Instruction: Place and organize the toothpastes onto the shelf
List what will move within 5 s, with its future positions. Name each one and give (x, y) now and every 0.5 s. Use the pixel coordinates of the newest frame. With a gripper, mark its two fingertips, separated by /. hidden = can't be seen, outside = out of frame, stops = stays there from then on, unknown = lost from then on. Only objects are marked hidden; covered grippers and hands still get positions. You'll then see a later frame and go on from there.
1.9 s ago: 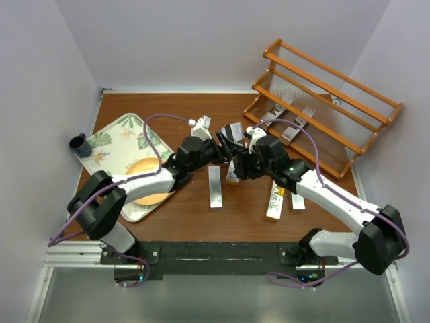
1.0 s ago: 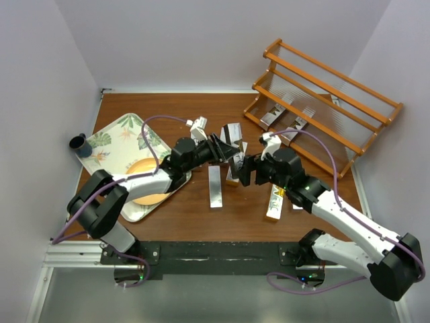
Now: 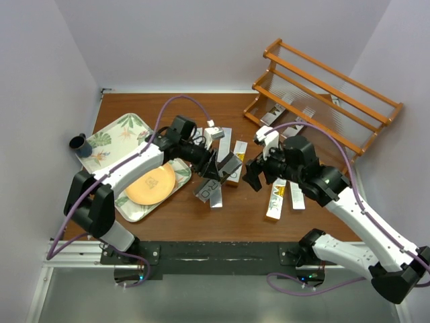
silver toothpaste box: (218, 177) (220, 189) (220, 190) (222, 192) (221, 192) (222, 194) (226, 200) (240, 161) (280, 150) (305, 157) (312, 152)
robot's left gripper: (217, 174)/(220, 179) (224, 186)/(225, 192) (224, 187)/(224, 193) (225, 192)/(226, 198) (225, 192)/(225, 198) (225, 190)/(225, 201) (194, 128)/(210, 147) (135, 121)/(164, 127) (123, 128)/(153, 131) (117, 133)/(148, 135) (118, 133)/(148, 135)
robot's right gripper: (243, 177)/(260, 161) (245, 190)/(253, 163) (245, 202)/(242, 176) (245, 200)/(239, 177) (245, 196)/(240, 178) (244, 192)/(242, 185) (248, 199)/(247, 191) (255, 178)/(260, 172) (281, 173)/(289, 172) (296, 173)/(303, 175) (304, 164)/(311, 168)

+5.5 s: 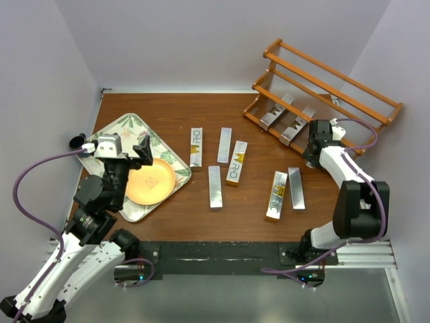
robot's right gripper: (311, 159)/(317, 163) (312, 155)/(323, 162) (312, 151)/(325, 161) (307, 145)/(321, 155) (300, 150)/(314, 159) (300, 148)/(315, 156) (311, 159)/(329, 166) (310, 161)/(324, 169) (313, 160)/(322, 165) (317, 154)/(325, 160) (314, 154)/(323, 160)

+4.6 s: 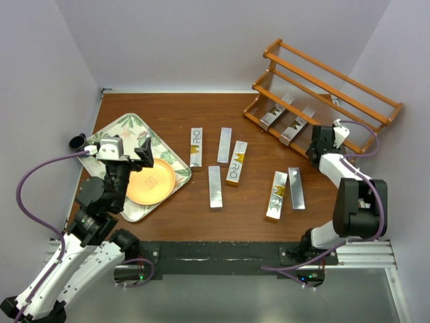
silver and gold toothpaste box: (276, 196) (276, 196) (276, 196) (276, 196) (276, 196) (276, 196) (276, 195) (271, 185) (266, 149) (274, 112) (279, 93)
robot's left gripper: (119, 135)/(149, 137) (119, 135)/(149, 137) (122, 134)/(152, 137) (124, 134)/(154, 137) (126, 134)/(155, 137) (127, 134)/(156, 137) stops
robot's right gripper: (316, 154)/(324, 159) (311, 152)/(325, 161) (300, 143)/(320, 156) (275, 175)/(297, 183) (267, 203)/(289, 210) (262, 214)/(281, 218) (263, 210)/(276, 213) (262, 204)/(274, 205) (260, 167)/(273, 169) (265, 128)/(277, 131) (273, 106)/(284, 110)

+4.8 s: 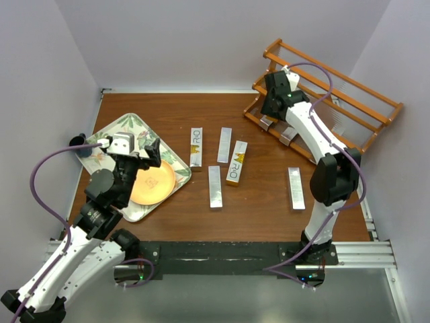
silver and gold toothpaste box: (277, 96) (281, 89) stops
silver and gold toothpaste box: (236, 163) (236, 163) (236, 163) (236, 163) (236, 163) (236, 163) (236, 163) (236, 163) (238, 162) (242, 161) (254, 153)
robot's left gripper: (129, 134)/(158, 138) (131, 134)/(160, 138) (132, 134)/(161, 139) (132, 134)/(161, 139) (132, 134)/(161, 139) (132, 134)/(161, 139) (135, 134)/(163, 139) (138, 134)/(166, 140) stops
robot's right gripper: (269, 112)/(280, 115) (275, 102)/(285, 106) (273, 99)/(283, 104) (271, 94)/(283, 102) (268, 94)/(281, 103) (259, 98)/(280, 107) (238, 147)/(262, 152) (226, 171)/(245, 174) (228, 176)/(241, 178) (233, 176)/(244, 177) (247, 173)/(259, 173)

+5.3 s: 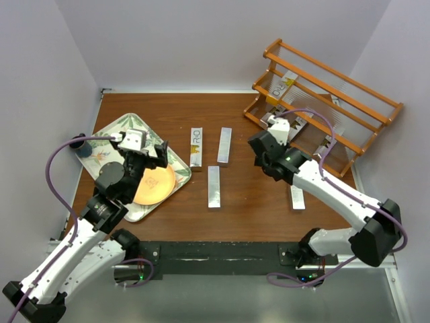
silver and gold toothpaste box: (270, 141) (284, 127) (298, 114) (304, 105) stops
robot's left gripper: (138, 134)/(166, 140) (138, 134)/(166, 140) (138, 134)/(166, 140) (138, 134)/(166, 140) (138, 134)/(166, 140) (138, 134)/(166, 140) (150, 138)/(176, 144) (172, 139)/(196, 142) (183, 146)/(204, 149) (185, 150)/(200, 151) (191, 150)/(202, 151)
robot's right gripper: (263, 157)/(276, 159) (287, 138)/(299, 142) (296, 120)/(307, 126) (296, 108)/(306, 114) (297, 112)/(307, 117) (293, 107)/(311, 116) (298, 119)/(320, 131) (299, 136)/(323, 145) (298, 142)/(321, 150) stops

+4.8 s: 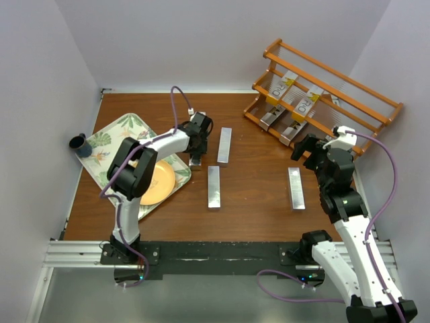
silver and gold toothpaste box: (196, 148) (199, 146) (212, 152) (217, 165) (218, 178) (220, 184) (221, 186) (230, 186) (265, 167) (296, 154) (324, 144)
robot's left gripper: (190, 150)/(201, 151) (193, 145)/(203, 148) (210, 145)/(216, 155) (214, 162)/(215, 174) (219, 175)/(217, 188) (220, 181)/(218, 194) (220, 182)/(217, 196) (214, 159)/(213, 187) (170, 124)/(192, 145) (147, 123)/(176, 134) (138, 124)/(167, 132)
robot's right gripper: (297, 143)/(320, 151) (292, 144)/(315, 149) (264, 154)/(283, 147) (243, 180)/(252, 160) (240, 191)/(244, 167) (237, 199)/(237, 178) (234, 197)/(235, 184) (238, 195)/(240, 184) (263, 176)/(274, 169) (293, 168)/(307, 165) (315, 155)/(331, 155)

